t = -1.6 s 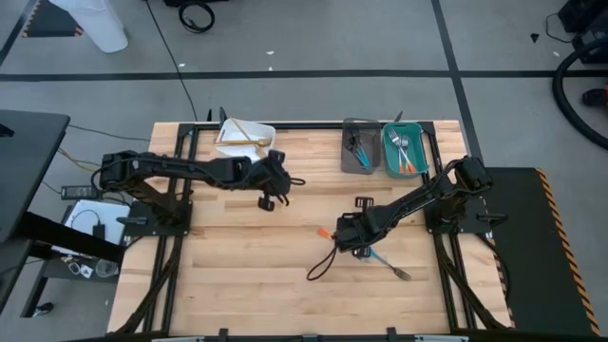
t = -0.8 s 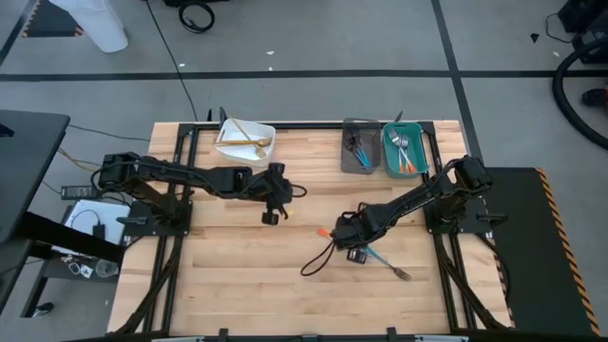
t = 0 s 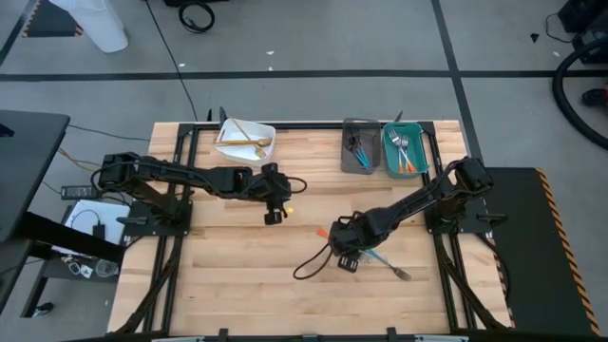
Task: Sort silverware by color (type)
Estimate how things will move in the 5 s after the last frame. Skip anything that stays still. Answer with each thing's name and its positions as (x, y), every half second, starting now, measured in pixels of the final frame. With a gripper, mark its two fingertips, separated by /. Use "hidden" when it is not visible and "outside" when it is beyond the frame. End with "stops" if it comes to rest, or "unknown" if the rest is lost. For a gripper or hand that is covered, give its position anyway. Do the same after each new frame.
orange-handled fork: (342, 245) (342, 245) (342, 244) (340, 239) (338, 226) (335, 212) (333, 203) (333, 200) (334, 196) (335, 191) (337, 180)
robot's left gripper: (289, 193)/(289, 199) (288, 193)/(289, 199) (290, 205)/(289, 211) (299, 211)/(297, 218) (308, 218)/(308, 228) (313, 211)/(316, 219) (315, 209)/(316, 215) (318, 210)/(318, 210) (320, 206)/(320, 206) (319, 194)/(319, 195) (328, 180)/(328, 181)
robot's right gripper: (345, 252)/(348, 243) (347, 252)/(350, 243) (348, 248)/(349, 245) (347, 240)/(347, 240) (348, 227)/(348, 226) (342, 209)/(342, 209) (340, 198)/(339, 198) (340, 195)/(340, 195) (339, 201)/(337, 193) (341, 208)/(343, 193) (349, 196)/(356, 184)

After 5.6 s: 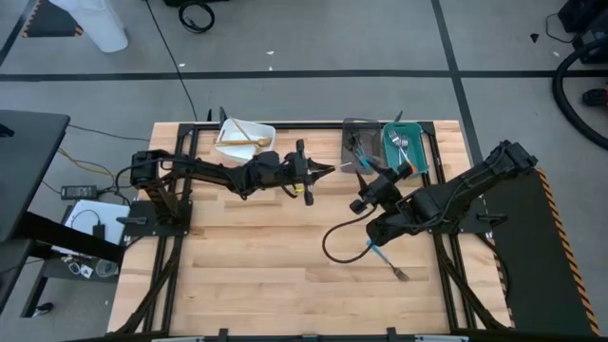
orange-handled fork: (340, 166) (337, 157) (331, 143) (332, 142) (332, 141) (332, 138) (333, 138) (334, 139) (337, 140) (342, 142) hidden
robot's left gripper: (335, 168)/(335, 169) (332, 158)/(333, 159) (329, 144)/(329, 144) (327, 139)/(327, 140) (330, 146)/(330, 146) (328, 141)/(328, 142) (329, 143)/(329, 144) (328, 144)/(331, 152) (329, 160)/(332, 170) (319, 199)/(319, 208) (317, 202)/(318, 211)
robot's right gripper: (357, 170)/(367, 161) (350, 174)/(358, 166) (323, 172)/(329, 162) (334, 153)/(339, 144) (335, 145)/(340, 135) (327, 138)/(332, 129) (331, 130)/(332, 129) (331, 130)/(331, 129) (329, 136)/(330, 135) (338, 139)/(338, 138) (349, 140)/(349, 139)

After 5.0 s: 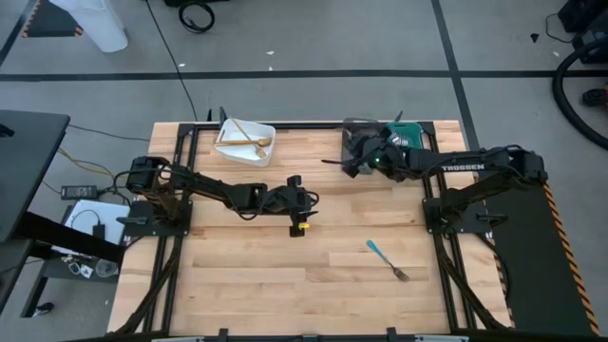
robot's right gripper: (350, 140)/(350, 139) (361, 134)/(361, 134) (377, 134)/(377, 133) (391, 138)/(391, 138) (403, 144)/(403, 144) (410, 151)/(410, 151) (409, 148)/(409, 147) (412, 151)/(412, 151) (412, 154)/(413, 153) (408, 156)/(414, 151) (405, 155)/(410, 151)

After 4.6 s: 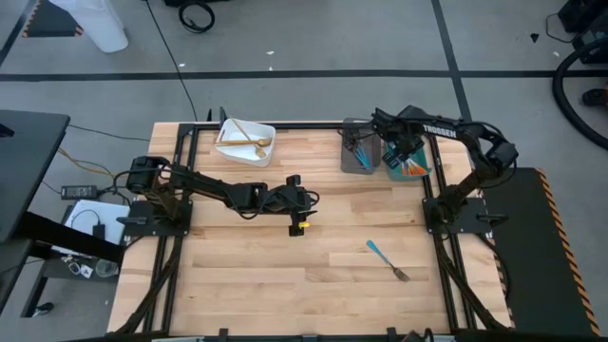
robot's right gripper: (407, 157)/(413, 152) (402, 156)/(408, 152) (386, 166)/(391, 162) (379, 186)/(383, 181) (375, 209)/(379, 203) (377, 234)/(381, 229) (384, 257)/(387, 251) (385, 265)/(389, 260) (388, 267)/(392, 262) (390, 269)/(392, 265) (390, 269)/(390, 268)

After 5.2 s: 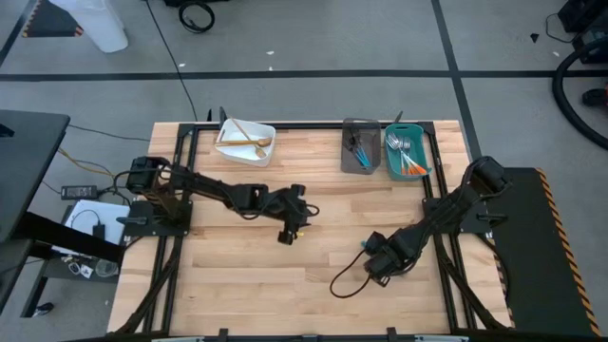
blue-handled fork: (383, 260) (368, 255) (353, 250) (343, 248) (340, 249) (339, 247) (338, 245) (334, 220) (334, 195) (339, 177) (339, 173)
robot's left gripper: (313, 214)/(310, 223) (321, 217)/(318, 226) (322, 219)/(318, 227) (327, 220)/(322, 227) (328, 232)/(323, 238) (326, 234)/(324, 237) (323, 235)/(322, 236) (323, 223)/(322, 223) (328, 190)/(328, 190) (331, 180)/(331, 180) (331, 175)/(331, 176)
robot's right gripper: (389, 264)/(389, 264) (381, 261)/(381, 260) (358, 257)/(358, 257) (346, 258)/(346, 257) (344, 255)/(344, 254) (341, 253)/(341, 252) (338, 247)/(339, 245) (339, 220)/(340, 212) (343, 200)/(345, 192) (349, 195)/(352, 188) (351, 188)/(354, 181)

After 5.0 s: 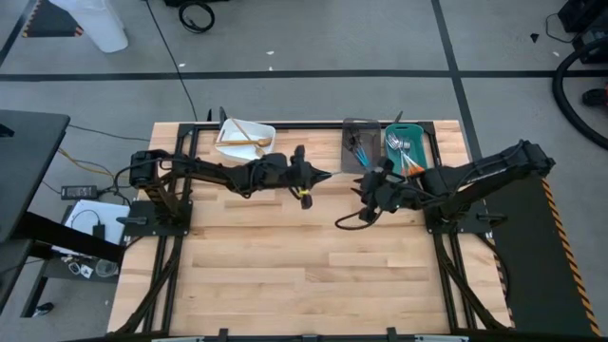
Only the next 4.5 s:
blue-handled fork: (339, 173) (337, 178) (337, 182) (336, 185) (335, 187) (335, 188) (336, 188) (333, 183) (330, 178) (331, 173)
robot's left gripper: (331, 175)/(331, 176) (329, 179)/(329, 179) (329, 183)/(329, 184) (329, 185)/(329, 186) (327, 183)/(327, 189) (332, 187)/(332, 194) (336, 186)/(336, 194) (336, 185)/(335, 193) (336, 185)/(336, 189) (336, 184)/(336, 184)
robot's right gripper: (351, 188)/(354, 181) (343, 188)/(345, 181) (338, 186)/(338, 179) (337, 183)/(337, 182) (343, 188)/(343, 188) (334, 190)/(334, 190) (327, 184)/(327, 184) (324, 180)/(324, 179) (321, 171)/(321, 170) (324, 171)/(326, 165)

